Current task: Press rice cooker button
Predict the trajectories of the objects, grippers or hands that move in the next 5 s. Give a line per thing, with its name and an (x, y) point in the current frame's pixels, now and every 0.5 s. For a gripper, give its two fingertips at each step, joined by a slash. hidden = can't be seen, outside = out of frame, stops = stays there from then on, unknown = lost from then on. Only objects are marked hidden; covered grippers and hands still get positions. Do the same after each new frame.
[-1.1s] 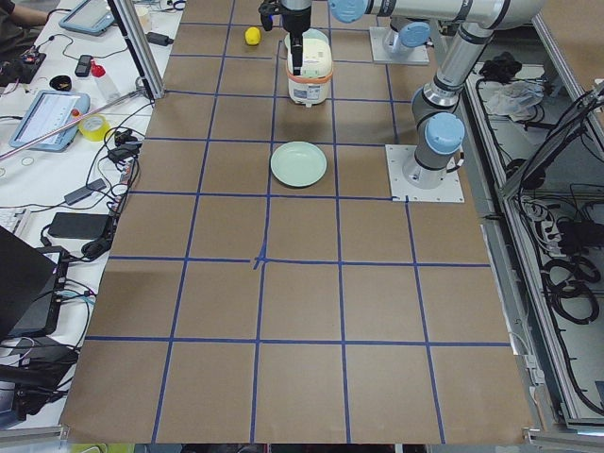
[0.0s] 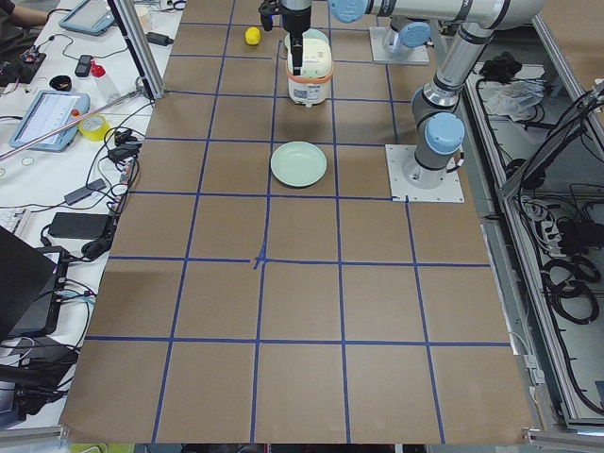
white rice cooker lid: (310, 58) (310, 58) (310, 58) (310, 58) (310, 58) (310, 58) (310, 58) (310, 58) (310, 53) (311, 46) (312, 45)
right gripper: outside outside outside (310, 23)/(310, 21) (310, 29)/(310, 27) (310, 35)/(310, 33) (311, 40)/(311, 38) (311, 43)/(311, 41) (310, 36)/(310, 34) (309, 24)/(309, 22) outside

